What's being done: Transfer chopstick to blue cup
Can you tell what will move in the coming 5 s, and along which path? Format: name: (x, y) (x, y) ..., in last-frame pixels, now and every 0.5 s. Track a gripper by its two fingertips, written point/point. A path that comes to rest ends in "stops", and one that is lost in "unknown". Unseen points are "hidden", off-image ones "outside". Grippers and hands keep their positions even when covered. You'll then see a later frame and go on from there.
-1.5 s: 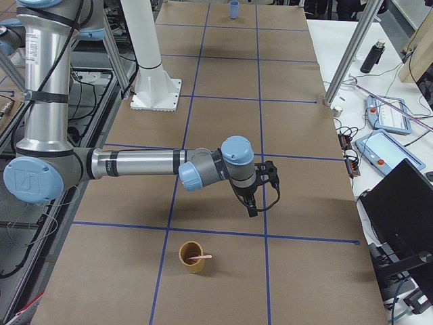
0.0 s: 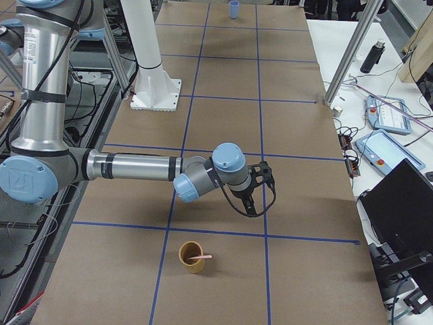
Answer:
blue cup: (233, 9) (233, 9) (233, 9) (233, 9) (233, 9) (234, 9) (242, 7) (250, 9) (254, 34) (256, 59) (252, 84)
robot's left gripper: outside/(241, 3) outside/(236, 2) outside/(234, 4) (235, 0)/(233, 5) (234, 2)/(233, 6) (235, 5)/(235, 6) (243, 4)/(243, 4) (251, 1)/(251, 1) (258, 23)/(258, 23) (256, 60)/(256, 60) (252, 78)/(252, 78)

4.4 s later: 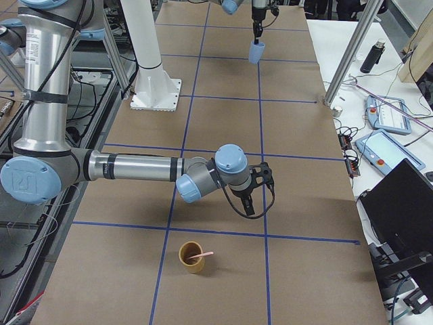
blue cup: (256, 52) (253, 77) (251, 87) (250, 88) stops
pink chopstick: (200, 256) (200, 256) (200, 256) (200, 256) (200, 256) (200, 256) (198, 256) (197, 255) (196, 246) (196, 237) (218, 212)
robot's left gripper: (256, 52)/(256, 52) (254, 75)/(254, 75) (250, 79)/(250, 81) (249, 71)/(251, 77) (252, 53)/(253, 59) stops
robot's right gripper: (245, 189)/(251, 211) (245, 188)/(251, 210) (245, 188)/(251, 209) (246, 187)/(251, 209) (246, 195)/(248, 219) (231, 220)/(232, 248) (216, 240)/(215, 268) (214, 248)/(213, 263) (216, 242)/(216, 245) (214, 228)/(214, 231) (225, 216)/(225, 219)

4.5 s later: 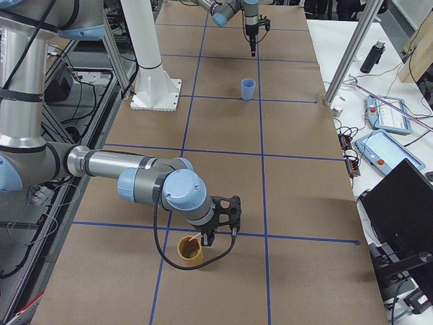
pink chopstick: (196, 237) (218, 212) (239, 179) (256, 131) (257, 88) (257, 78) (256, 71) (255, 73) (254, 75) stops
robot's left gripper: (252, 51)/(253, 58) (253, 51)/(253, 58) (254, 46)/(254, 53) (257, 38)/(256, 45) (258, 27)/(256, 34) stops
robot's right gripper: (214, 228)/(214, 231) (226, 216)/(226, 218) (261, 166)/(261, 169) (274, 121)/(274, 123) (271, 82)/(270, 83) (270, 65)/(270, 66) (270, 63)/(269, 64) (269, 66)/(269, 67) (268, 68)/(267, 72) (266, 64)/(263, 78) (272, 97)/(272, 113)

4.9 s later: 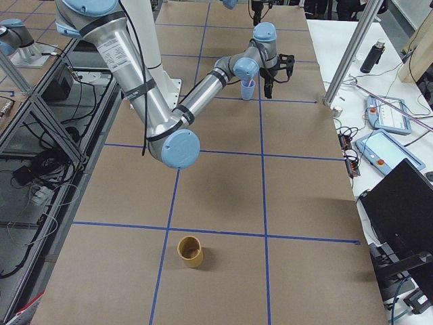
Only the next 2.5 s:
robot's left gripper: (258, 25)/(256, 32) (259, 24)/(256, 31) (259, 23)/(256, 30) (259, 16)/(255, 23) stops
robot's right gripper: (272, 89)/(271, 105) (267, 142)/(271, 159) (262, 173)/(268, 193) (261, 180)/(266, 201) stops

